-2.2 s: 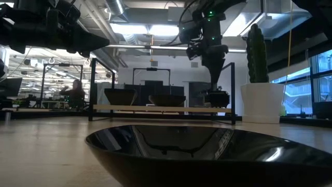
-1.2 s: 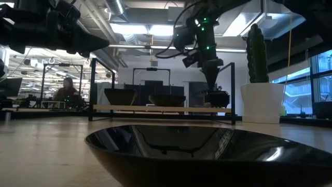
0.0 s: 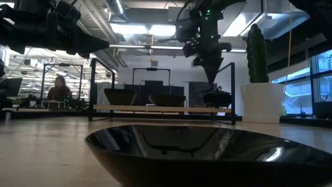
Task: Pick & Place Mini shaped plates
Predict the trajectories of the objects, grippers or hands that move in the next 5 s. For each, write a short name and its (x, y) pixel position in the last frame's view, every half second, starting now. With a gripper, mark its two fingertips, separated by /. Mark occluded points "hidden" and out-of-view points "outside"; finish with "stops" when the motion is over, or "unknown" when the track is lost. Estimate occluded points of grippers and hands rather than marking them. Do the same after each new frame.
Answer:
robot's right gripper: (211, 84)/(210, 84) (212, 83)/(208, 84) (212, 85)/(208, 87) (214, 91)/(210, 92) (214, 91)/(210, 92) (217, 95)/(213, 96) (216, 96)/(215, 96) (215, 95)/(215, 95) (208, 89)/(207, 89) (209, 89)/(209, 90) (207, 90)/(204, 90)

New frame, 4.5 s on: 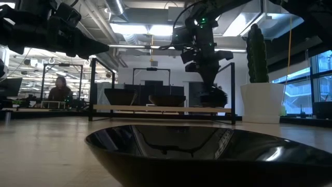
robot's right gripper: (209, 89)/(209, 90) (207, 90)/(204, 90) (204, 74)/(202, 75) (215, 37)/(215, 37) (241, 63)/(241, 63) (239, 82)/(239, 82) (235, 89)/(235, 89) (231, 103)/(231, 103) (222, 107)/(222, 107) (220, 105)/(220, 105) (219, 104)/(219, 104)

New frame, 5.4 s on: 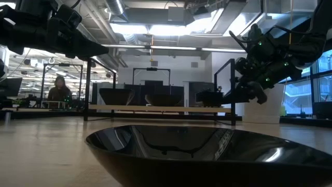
robot's right gripper: (218, 103)/(218, 103) (217, 102)/(217, 102) (222, 107)/(222, 107) (235, 90)/(235, 90) (245, 62)/(245, 62) (248, 44)/(248, 44) (232, 73)/(232, 73) (211, 91)/(211, 91) (208, 99)/(208, 99) (202, 96)/(203, 95) (201, 98)/(201, 97)

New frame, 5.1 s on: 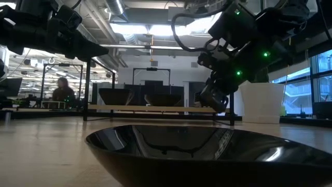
robot's left gripper: (108, 51)/(108, 51) (108, 51)/(108, 51) (108, 51)/(108, 51) (108, 52)/(108, 51) (108, 52)/(108, 51) (108, 52)/(108, 52) (108, 53)/(108, 53) (108, 53)/(108, 53) (107, 55)/(107, 55) (101, 61)/(101, 61) (94, 61)/(94, 61)
robot's right gripper: (201, 98)/(201, 97) (198, 94)/(198, 94) (198, 90)/(198, 90) (202, 95)/(202, 94) (202, 95)/(202, 95) (192, 85)/(193, 85) outside outside outside outside outside

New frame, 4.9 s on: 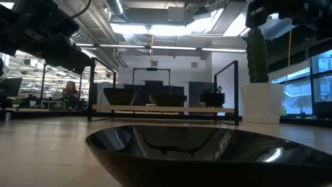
robot's left gripper: (94, 63)/(93, 62) (94, 54)/(93, 54) (81, 40)/(81, 40) (63, 34)/(60, 32) outside outside outside outside outside outside (151, 44)/(151, 44)

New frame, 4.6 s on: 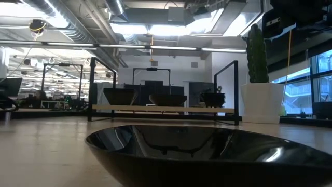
dark oval mini plate: hidden (169, 80) (167, 87) (167, 90) (168, 96) stops
robot's left gripper: outside (154, 57)/(154, 57) (153, 87)/(152, 87) (153, 87)/(153, 87) (155, 85)/(151, 89) (143, 33)/(138, 32) outside (116, 1)/(116, 1) (113, 13)/(113, 13) (113, 18)/(113, 18) (113, 21)/(113, 21)
robot's right gripper: outside outside outside outside outside (274, 1)/(272, 2) (274, 1)/(272, 2) (274, 1)/(272, 2) (274, 2)/(272, 3) outside outside

